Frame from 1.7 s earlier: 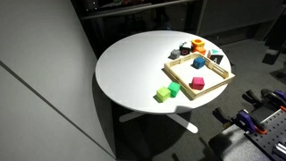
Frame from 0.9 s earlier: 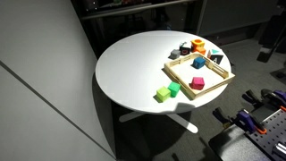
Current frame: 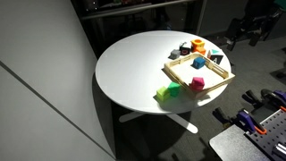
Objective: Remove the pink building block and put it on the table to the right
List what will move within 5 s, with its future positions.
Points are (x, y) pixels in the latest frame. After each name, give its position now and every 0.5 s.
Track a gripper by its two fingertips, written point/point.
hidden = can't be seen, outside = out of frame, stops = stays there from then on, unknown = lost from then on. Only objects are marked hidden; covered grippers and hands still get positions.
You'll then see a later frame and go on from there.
black robot gripper: (230, 49)/(252, 45) (219, 55)/(242, 52) (211, 59)/(234, 58) (210, 60)/(232, 60) (209, 63)/(231, 63) (206, 67)/(227, 66) (200, 72)/(219, 70) (195, 76)/(212, 74) (192, 79)/(209, 76) (189, 81)/(206, 78) (190, 82)/(205, 80)

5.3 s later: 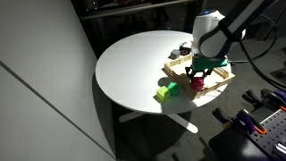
pink block: (197, 83) (201, 76) (209, 71) (221, 68) (234, 67) (241, 64) (242, 59) (239, 59) (235, 60) (231, 61) (230, 64)
black robot gripper: (192, 82)/(203, 80) (196, 75)/(207, 73) (204, 69)/(216, 68) (216, 65)/(229, 66) (228, 62)/(242, 64) (236, 60)/(249, 63) (237, 55)/(250, 58) (234, 55)/(247, 58) (230, 56)/(242, 59) (225, 57)/(238, 60) (220, 57)/(237, 60)

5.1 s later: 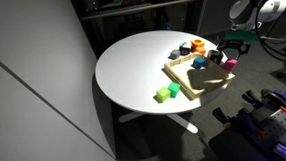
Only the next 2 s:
black robot gripper: (218, 57)/(236, 60) (214, 59)/(233, 61) (214, 63)/(233, 61) (218, 64)/(237, 61) (221, 65)/(242, 59)

